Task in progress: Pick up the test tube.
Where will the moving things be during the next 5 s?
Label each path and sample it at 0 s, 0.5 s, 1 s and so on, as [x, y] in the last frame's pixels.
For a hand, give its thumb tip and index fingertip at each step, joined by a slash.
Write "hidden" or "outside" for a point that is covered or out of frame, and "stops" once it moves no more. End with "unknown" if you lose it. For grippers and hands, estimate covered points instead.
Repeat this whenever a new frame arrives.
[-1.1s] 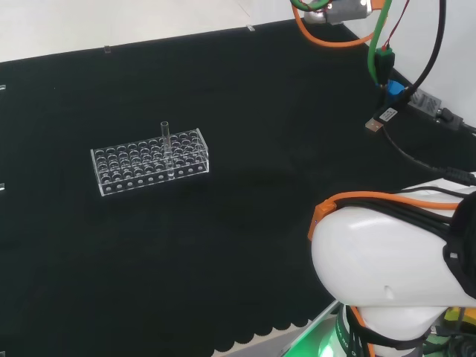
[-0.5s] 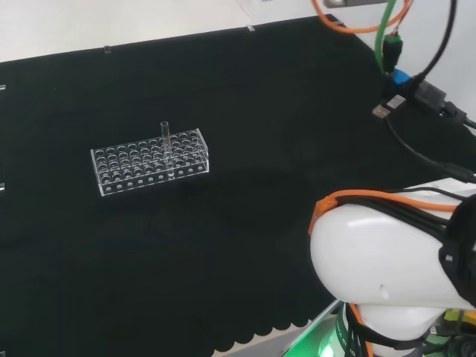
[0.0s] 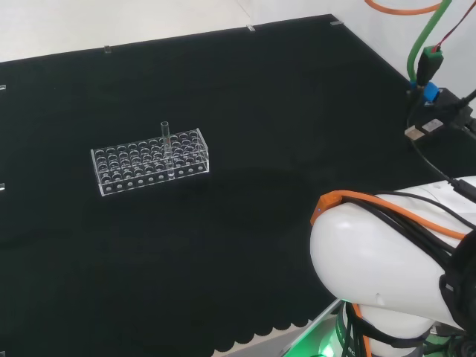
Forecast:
robot hand: outside outside outside outside [227, 31]/[249, 3] [204, 49]/[226, 19] [177, 73]/[199, 42] [162, 102]/[182, 73] [155, 125]/[173, 97] [154, 134]/[169, 108] [154, 137]/[166, 113]

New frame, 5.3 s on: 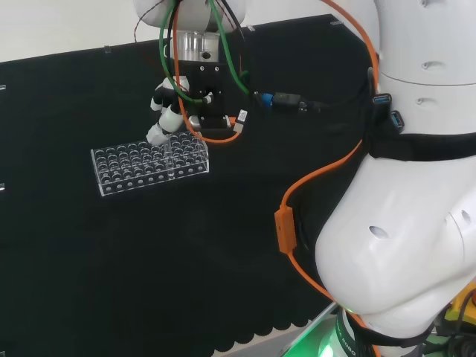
clear test tube: [168, 150] [168, 150] [168, 150] [168, 150] [168, 150] [168, 149] [168, 147] [166, 141] [164, 135] [161, 128] [160, 120]
robot hand: [154, 139]/[164, 116] [157, 142]/[164, 121] [159, 145]/[165, 126] [160, 144]/[165, 129] [159, 138]/[163, 128] [160, 137]/[163, 128] [162, 135]/[163, 125] [162, 131]/[162, 120] [158, 125]/[158, 114] [156, 118]/[155, 107] [155, 111]/[154, 99]

